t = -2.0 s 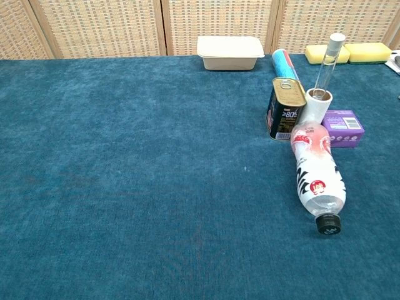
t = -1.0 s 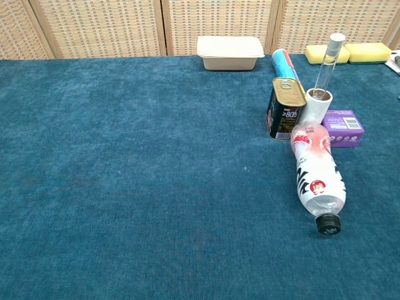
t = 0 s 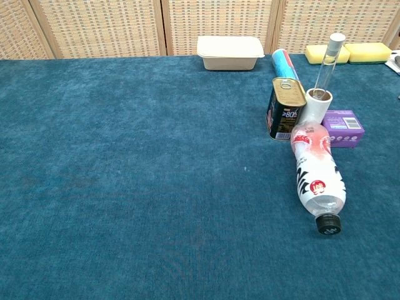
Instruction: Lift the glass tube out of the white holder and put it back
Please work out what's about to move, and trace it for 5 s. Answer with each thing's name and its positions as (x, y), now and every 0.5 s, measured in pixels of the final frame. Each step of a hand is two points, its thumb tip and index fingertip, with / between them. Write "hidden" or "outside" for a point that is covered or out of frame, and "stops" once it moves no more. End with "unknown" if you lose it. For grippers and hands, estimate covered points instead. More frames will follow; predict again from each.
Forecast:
black and silver robot hand: outside (392, 82)/(382, 35) (371, 84)/(370, 38) (352, 89)/(354, 48) (333, 98)/(336, 61) (321, 96)/(323, 61) (316, 98)/(318, 66) (310, 97)/(312, 67) (311, 94)/(314, 66) (318, 92)/(322, 66) (320, 91)/(327, 68)

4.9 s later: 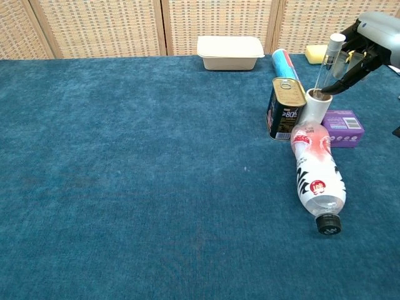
glass tube with white stopper: (324, 77) (324, 77) (324, 77) (323, 78) (322, 78) (321, 77) (321, 76) (317, 76) (314, 75) (314, 72) (315, 67)
black and silver robot hand: (321, 91)/(327, 67) (316, 93)/(323, 72) (311, 94)/(320, 73) (308, 94)/(317, 74) (307, 91)/(317, 73) (304, 89)/(316, 73) (303, 88)/(315, 73) (298, 87)/(311, 72) (295, 84)/(309, 71) (293, 81)/(308, 68) (293, 76)/(309, 63)

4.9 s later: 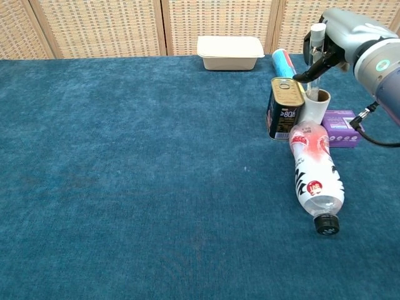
glass tube with white stopper: (314, 69) (318, 61) (320, 55) (323, 49) (328, 41) (331, 34) (336, 27) (342, 20) (343, 16) (363, 11) (393, 5)
black and silver robot hand: (292, 77)/(308, 64) (296, 71)/(312, 58) (297, 64)/(314, 51) (299, 56)/(317, 43) (304, 43)/(323, 31) (307, 33)/(327, 20) (310, 24)/(331, 11) (315, 18)/(336, 5) (315, 13)/(337, 1) (342, 2)/(367, 0) outside

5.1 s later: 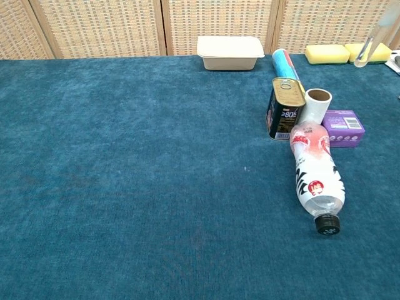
glass tube with white stopper: (399, 4) (399, 17) (389, 56) (393, 62) (396, 98) hidden hidden hidden hidden hidden hidden
black and silver robot hand: outside outside (385, 0)/(399, 0) outside (391, 32)/(399, 14) (393, 29)/(399, 11) (396, 6)/(399, 0) outside outside outside outside

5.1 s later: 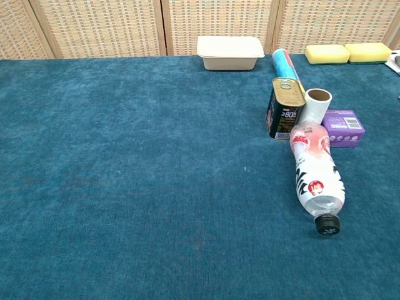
glass tube with white stopper: hidden (391, 49) (341, 14) (335, 16) (339, 21) (345, 29) (337, 39) (323, 48) (314, 52) stops
black and silver robot hand: outside (374, 8)/(394, 0) (307, 9)/(326, 0) (303, 15)/(325, 1) (309, 21)/(333, 5) (314, 30)/(338, 14) (306, 42)/(330, 28) (292, 54)/(315, 40) (284, 58)/(306, 45) (285, 55)/(307, 42) (287, 57)/(309, 45)

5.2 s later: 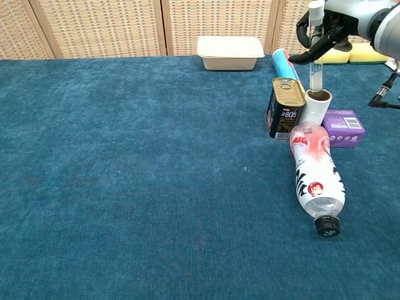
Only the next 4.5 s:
glass tube with white stopper: (316, 53) (317, 62) (321, 62) (323, 64) (326, 66) (326, 69) (326, 73) (321, 74) (316, 74) (316, 74)
black and silver robot hand: (288, 59)/(309, 47) (291, 69)/(310, 58) (294, 71)/(314, 57) (300, 73)/(314, 60) (305, 74)/(319, 61) (306, 77)/(314, 64) (306, 82)/(309, 67) (309, 83)/(306, 62) (312, 82)/(305, 55) (332, 28)/(331, 0)

